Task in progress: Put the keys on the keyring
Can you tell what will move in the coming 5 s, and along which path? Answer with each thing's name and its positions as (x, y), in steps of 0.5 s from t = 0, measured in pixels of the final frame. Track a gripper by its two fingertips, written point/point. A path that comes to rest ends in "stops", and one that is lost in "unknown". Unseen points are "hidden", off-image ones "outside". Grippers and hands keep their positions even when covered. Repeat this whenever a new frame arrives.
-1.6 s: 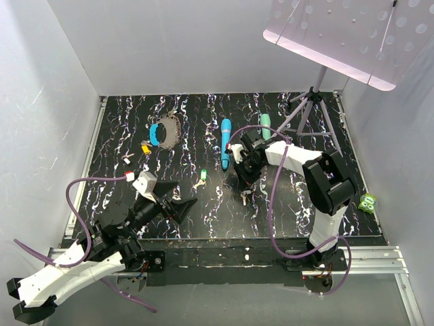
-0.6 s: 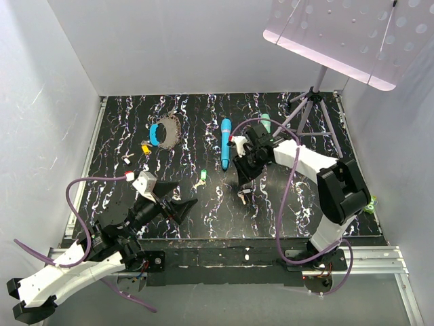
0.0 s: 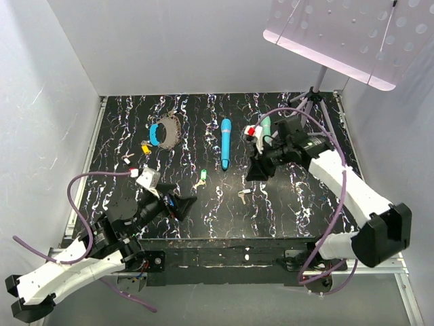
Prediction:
robot's left gripper: (178, 185)/(197, 196) (152, 163)/(175, 163) (153, 150)/(172, 146) (160, 131)/(174, 127) (158, 141)/(168, 140) (158, 139)/(167, 138) (157, 143)/(164, 142) (157, 141)/(163, 140) (160, 138)/(165, 138) (161, 142)/(165, 141) (161, 142)/(165, 142)
robot's right gripper: (246, 180)/(248, 174) (253, 179)/(255, 171) (263, 183)/(266, 174) stops

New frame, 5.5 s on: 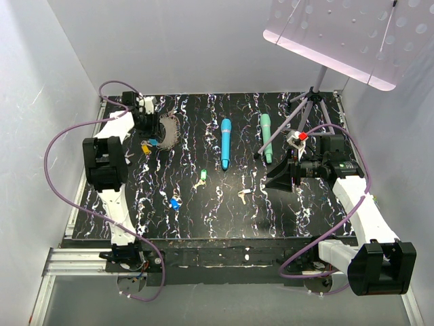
robot's left gripper: (157, 138)/(162, 138) (163, 142)/(168, 142) (160, 144)/(165, 144) (161, 143)/(165, 143) (161, 145)/(165, 144) (162, 147)/(165, 147) (162, 147)/(164, 147) (162, 144)/(165, 144) (164, 149)/(168, 150) stops

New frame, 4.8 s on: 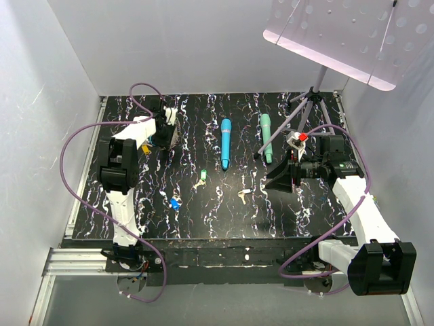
robot's left gripper: (165, 147)/(169, 148) (163, 147)/(166, 147) (163, 148)/(167, 149) (163, 148)/(164, 149) (167, 150)/(167, 150) (169, 154)/(170, 153) (168, 153)/(171, 152) (173, 155)/(176, 156) (170, 154)/(173, 154) (172, 154)/(175, 155) (174, 153)/(177, 154)

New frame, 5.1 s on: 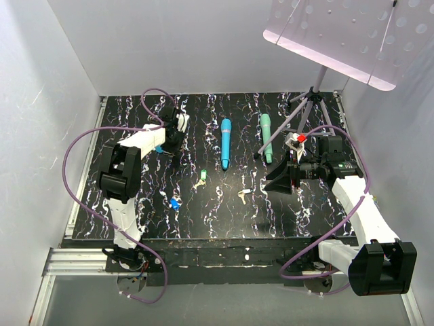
large metal keyring with blue handle: (169, 139) (169, 139) (169, 139) (169, 139) (169, 139) (168, 139) (167, 135) (166, 136) (167, 143) (167, 150) (166, 153)
robot's left gripper: (174, 153)/(177, 154) (174, 151)/(177, 152) (176, 151)/(178, 152) (176, 152)/(178, 153) (177, 153)/(177, 153) (175, 152)/(175, 152) (174, 145)/(174, 145) (168, 127)/(168, 127) (167, 129)/(167, 129) (168, 134)/(168, 134) (170, 137)/(170, 137)
robot's right gripper: (265, 187)/(266, 177) (265, 187)/(266, 177) (264, 187)/(265, 178) (264, 187)/(265, 178) (264, 188)/(265, 178) (264, 188)/(265, 178) (264, 188)/(265, 178) (264, 188)/(265, 178) (264, 188)/(265, 178) (263, 189)/(264, 180) (255, 185)/(253, 175)

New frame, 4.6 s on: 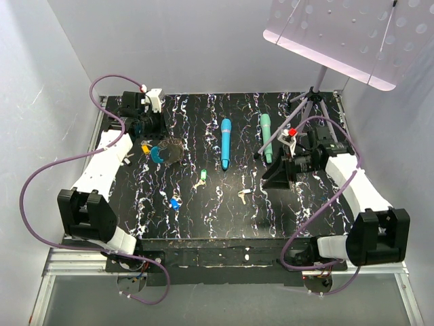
large metal keyring with blue handle: (167, 151) (166, 154) (165, 155) (168, 155) (169, 157) (170, 160) stops
robot's right gripper: (262, 186)/(262, 177) (249, 183)/(247, 172) (228, 174)/(226, 163) (201, 161)/(201, 147) (186, 160)/(187, 146) (174, 152)/(178, 139) (174, 149)/(177, 139) (174, 149)/(177, 141) (175, 146)/(177, 140) (176, 144)/(178, 140) (174, 148)/(177, 138)

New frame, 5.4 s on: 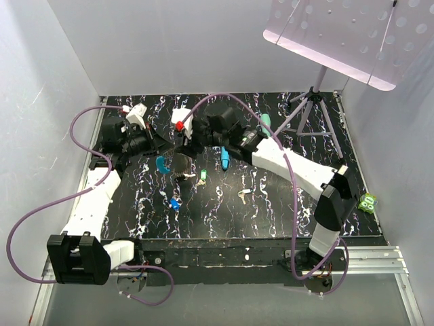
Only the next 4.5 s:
large metal keyring with blue handle: (173, 161) (175, 162) (180, 168) (190, 181) (197, 189) (205, 193) (210, 195) (211, 195) (209, 194) (211, 190)
robot's left gripper: (173, 145)/(173, 145) (172, 143)/(172, 143) (173, 149)/(173, 149) (183, 162)/(183, 162) (192, 175)/(192, 175) (203, 175)/(203, 175) (207, 179)/(207, 179) (207, 180)/(207, 180) (207, 180)/(207, 180) (201, 172)/(206, 185)
robot's right gripper: (176, 150)/(179, 135) (204, 155)/(200, 137) (234, 183)/(226, 164) (241, 188)/(235, 173) (245, 186)/(241, 171) (242, 181)/(238, 168) (221, 183)/(217, 174) (212, 185)/(210, 178) (209, 184)/(209, 184) (212, 184)/(212, 184)

